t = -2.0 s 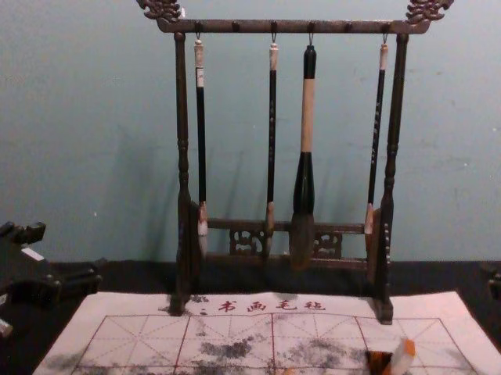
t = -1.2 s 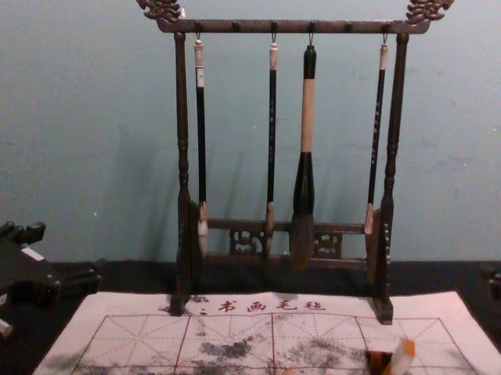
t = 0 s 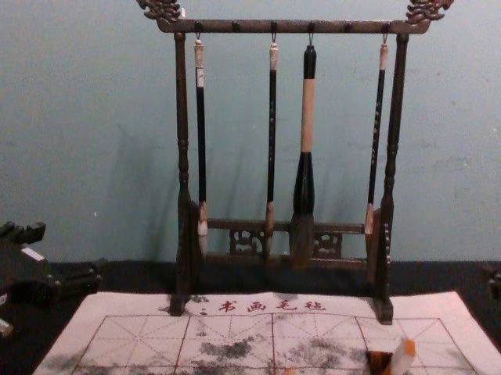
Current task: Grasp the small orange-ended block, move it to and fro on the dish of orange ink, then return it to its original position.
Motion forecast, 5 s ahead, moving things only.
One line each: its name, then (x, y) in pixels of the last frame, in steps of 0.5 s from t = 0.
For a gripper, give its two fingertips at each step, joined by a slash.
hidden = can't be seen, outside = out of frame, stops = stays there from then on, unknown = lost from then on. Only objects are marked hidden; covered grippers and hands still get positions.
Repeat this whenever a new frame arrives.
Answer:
robot's right gripper: (487, 267)/outside (472, 314)/outside outside/(485, 341) (372, 361)/(435, 331) (362, 348)/(427, 330) (355, 347)/(420, 331) (355, 347)/(420, 331) (366, 343)/(409, 333) (384, 340)/(396, 337) (386, 340)/(395, 337) (385, 331)/(394, 329)

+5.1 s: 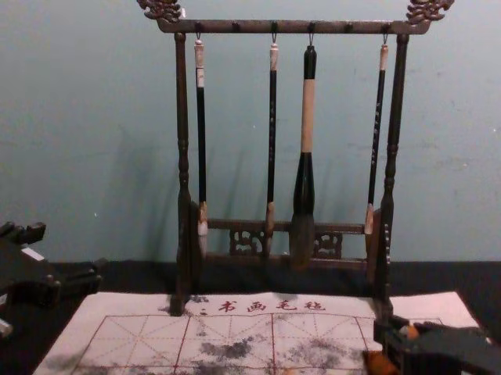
orange-ended ink block: (394, 352) (389, 323) (380, 281) (335, 285) (299, 321) (282, 350) (281, 359) (282, 363) (289, 365) (298, 369) (296, 371)
robot's right gripper: (384, 324)/(393, 322) (378, 293)/(387, 290) (371, 242)/(378, 237) (315, 260)/(319, 254) (271, 302)/(275, 295) (258, 332)/(262, 324) (256, 342)/(259, 334) (254, 347)/(258, 339) (266, 349)/(268, 340) (276, 361)/(278, 352) outside/(272, 367)

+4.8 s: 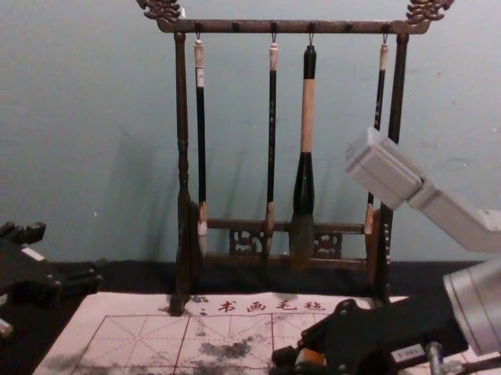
orange-ended ink block: (303, 371) (286, 371) (268, 370) (267, 367) (279, 365) (294, 364) (299, 369) (288, 369) (272, 369) (266, 366) (285, 364)
robot's right gripper: (277, 373)/(279, 365) outside/(262, 368) (240, 371)/(242, 362) (236, 362)/(238, 353) (253, 357)/(255, 348) (271, 355)/(273, 346) (274, 367)/(276, 358) outside/(260, 366) outside/(244, 367) (239, 361)/(241, 352) (258, 354)/(260, 345)

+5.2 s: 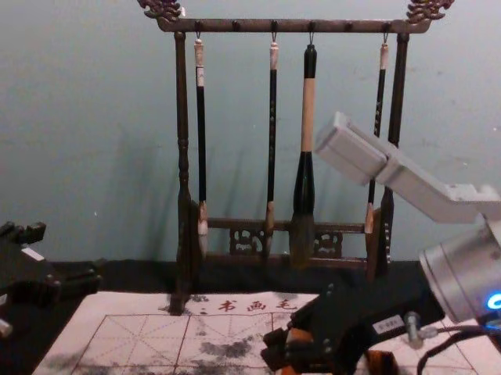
orange-ended ink block: (293, 363) (297, 370) (284, 372) (267, 371) (268, 366) (278, 362) (296, 340) (325, 315) (368, 309) (394, 323) (394, 328)
robot's right gripper: (267, 353)/(269, 345) (272, 373)/(273, 365) outside outside/(237, 372) (242, 361)/(244, 352) (253, 355)/(255, 346) (263, 334)/(266, 326) (303, 293)/(307, 288) (348, 285)/(352, 280) (380, 301)/(385, 297) (375, 307)/(380, 302)

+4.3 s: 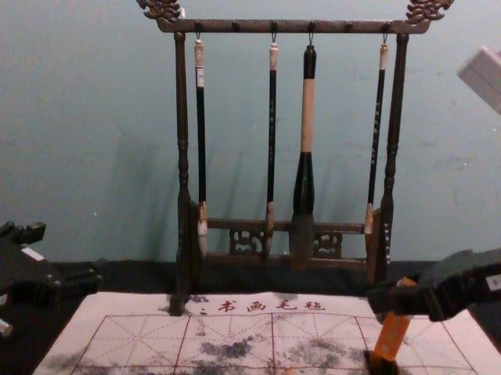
orange-ended ink block: (395, 320) (394, 326) (394, 332) (393, 337) (386, 348) (381, 357) (382, 359) (382, 361) (385, 361) (389, 360) (394, 360)
robot's right gripper: (374, 296)/(379, 292) (379, 307)/(385, 303) (373, 309)/(378, 305) (371, 316)/(377, 312) (362, 331)/(367, 326) (357, 342)/(363, 337) (360, 347)/(365, 341) (360, 347)/(366, 341) (349, 356)/(371, 335) (341, 364)/(379, 327) (354, 276)/(397, 245)

